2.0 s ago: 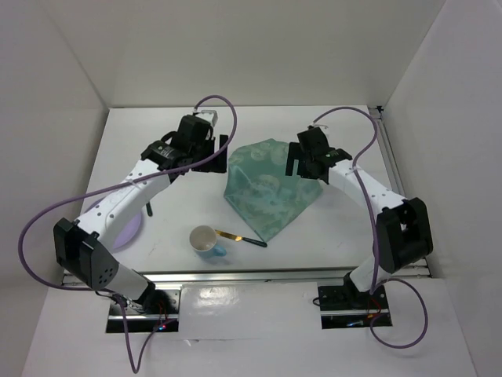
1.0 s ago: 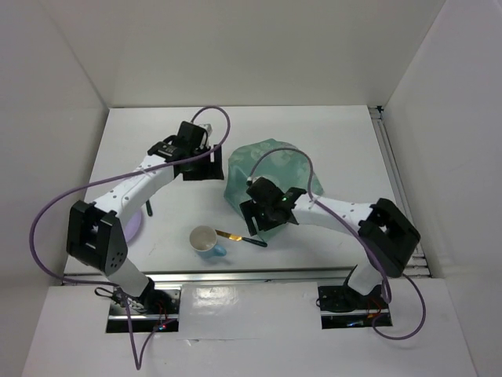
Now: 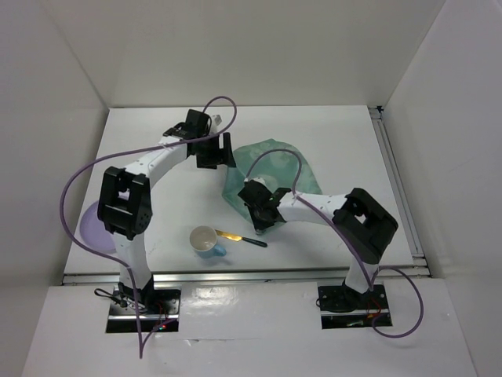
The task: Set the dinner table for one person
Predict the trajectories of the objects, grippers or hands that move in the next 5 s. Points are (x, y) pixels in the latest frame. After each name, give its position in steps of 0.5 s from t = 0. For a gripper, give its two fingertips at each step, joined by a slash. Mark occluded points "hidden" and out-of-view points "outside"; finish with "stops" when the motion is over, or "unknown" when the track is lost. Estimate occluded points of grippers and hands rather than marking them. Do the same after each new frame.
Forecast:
green patterned cloth placemat: (271, 183) (273, 172) (276, 165) (280, 163) (280, 163) (281, 162) (281, 160) (257, 140) (246, 129) (242, 117) (238, 133)
robot's left gripper: (217, 168)/(235, 166) (218, 169)/(234, 166) (225, 184)/(233, 179) (245, 187)/(253, 175) (241, 195)/(246, 183) (248, 187)/(252, 174) (248, 161)/(248, 161) (215, 86)/(215, 86) (204, 93)/(204, 93) (197, 79)/(197, 79) (195, 120)/(198, 118)
robot's right gripper: (260, 226)/(260, 226) (293, 205)/(293, 205) (312, 184)/(312, 184) (316, 169)/(316, 169) (319, 169)/(319, 169) (319, 169)/(319, 169) (322, 163)/(322, 163) (324, 116)/(324, 116) (316, 96)/(316, 96) (300, 77)/(300, 77) (308, 119)/(310, 120)

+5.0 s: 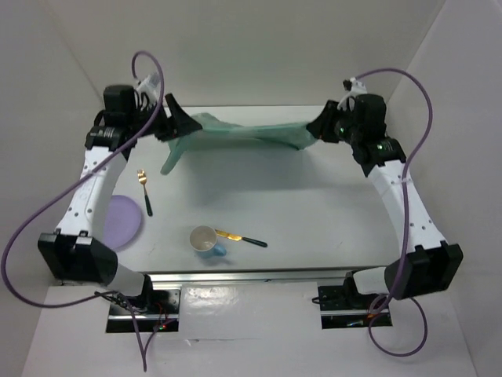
green patterned cloth placemat: (238, 135) (238, 168) (238, 169) (238, 169) (238, 166) (240, 162) (243, 165) stops
light blue mug: (206, 242) (206, 242) (206, 242) (206, 242) (206, 242) (206, 242) (206, 242) (206, 242) (206, 242) (206, 242) (213, 225)
robot's left gripper: (190, 131)/(201, 125) (172, 143)/(179, 139) (151, 200)/(169, 189) (152, 205)/(165, 193) (163, 199)/(163, 199) (172, 191)/(172, 191) (172, 203)/(172, 203) (149, 181)/(168, 168) (134, 162)/(155, 149) (133, 169)/(155, 156) (135, 171)/(157, 158)
robot's right gripper: (308, 126)/(315, 127) (318, 143)/(330, 146) (306, 199)/(322, 212) (303, 201)/(313, 217) (306, 208)/(307, 212) (314, 184)/(314, 184) (317, 202)/(318, 204) (315, 165)/(332, 179) (215, 217)/(234, 206) (209, 239)/(221, 228) (210, 219)/(212, 218)

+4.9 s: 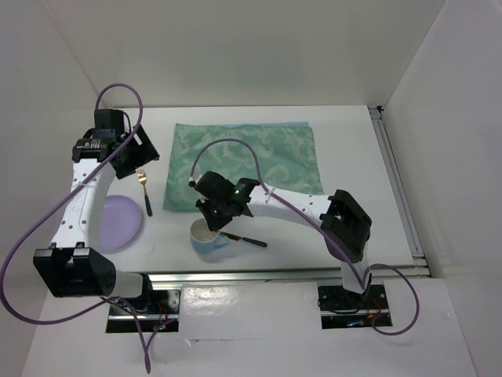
light blue mug: (207, 236) (262, 128) (283, 130) (297, 133) stops
purple plate: (111, 224) (111, 224) (111, 224) (111, 224) (111, 224) (111, 224) (111, 224) (111, 224) (112, 219) (118, 199) (157, 147)
robot's left gripper: (135, 170)/(156, 157) (138, 181)/(159, 168) (138, 186)/(159, 174) (139, 189)/(160, 177) (139, 190)/(160, 177) (102, 224)/(118, 204) (99, 249)/(107, 227) (109, 256)/(114, 235) (111, 249)/(112, 241) (107, 224)/(108, 222) (141, 161)/(142, 159)
robot's right gripper: (211, 227)/(213, 226) (270, 127)/(272, 127) (307, 127)/(309, 127) (307, 134)/(309, 135) (297, 126)/(313, 133) (291, 98)/(314, 107) (283, 112)/(306, 118) (279, 122)/(302, 128) (280, 123)/(303, 129) (284, 121)/(308, 127) (291, 126)/(316, 132)

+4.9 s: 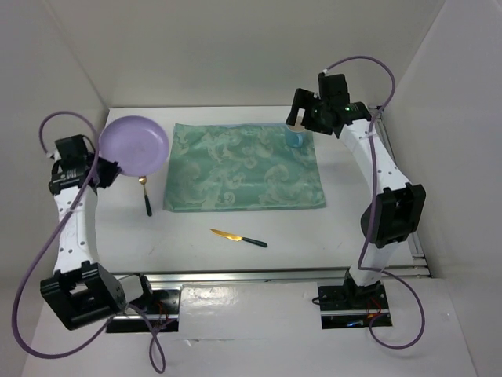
purple plate: (134, 146) (218, 148) (237, 150) (244, 156) (245, 162) stops
gold fork with dark handle: (145, 192) (145, 192) hidden hidden (145, 192) (145, 192) (145, 192) (142, 189) (167, 176) (200, 167) (203, 171)
robot's left gripper: (118, 171)/(119, 169) (193, 159)/(195, 158) (217, 158)/(218, 157) (221, 164)/(222, 164) (215, 175)/(230, 167) (171, 167)/(185, 158) (136, 207)/(152, 195) (143, 206)/(145, 204) (166, 163)/(166, 163) (201, 179)/(201, 179) (198, 182)/(206, 182)
robot's right gripper: (288, 122)/(312, 128) (305, 128)/(330, 136) (308, 136)/(333, 144) (309, 136)/(334, 145) (309, 137)/(334, 145) (307, 141)/(331, 149) (303, 145)/(327, 153) (301, 145)/(325, 153) (297, 147)/(320, 154) (291, 160)/(316, 164) (252, 238)/(272, 229)

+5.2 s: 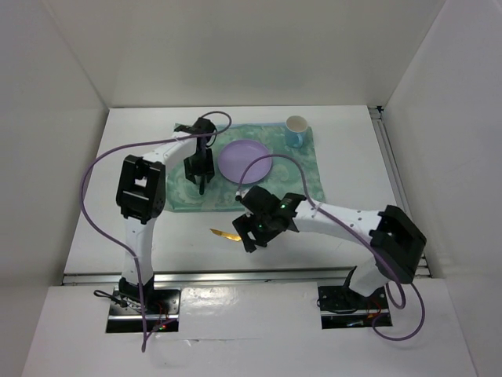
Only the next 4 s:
gold knife with dark handle: (239, 238) (239, 238) (239, 236) (256, 214) (276, 188) (288, 177) (293, 174) stops
robot's left gripper: (195, 182)/(208, 181) (191, 152)/(205, 150) (190, 157)/(204, 155) (188, 153)/(201, 151) (178, 149)/(191, 145) (180, 157)/(193, 153) (180, 159)/(193, 156) (180, 163)/(193, 159) (181, 156)/(193, 153)
robot's right gripper: (247, 249)/(265, 237) (248, 245)/(261, 235) (249, 243)/(256, 237) (255, 248)/(256, 246) (276, 202)/(279, 201) (292, 184)/(296, 184) (293, 183)/(296, 183) (286, 184)/(304, 187) (315, 156)/(341, 164)

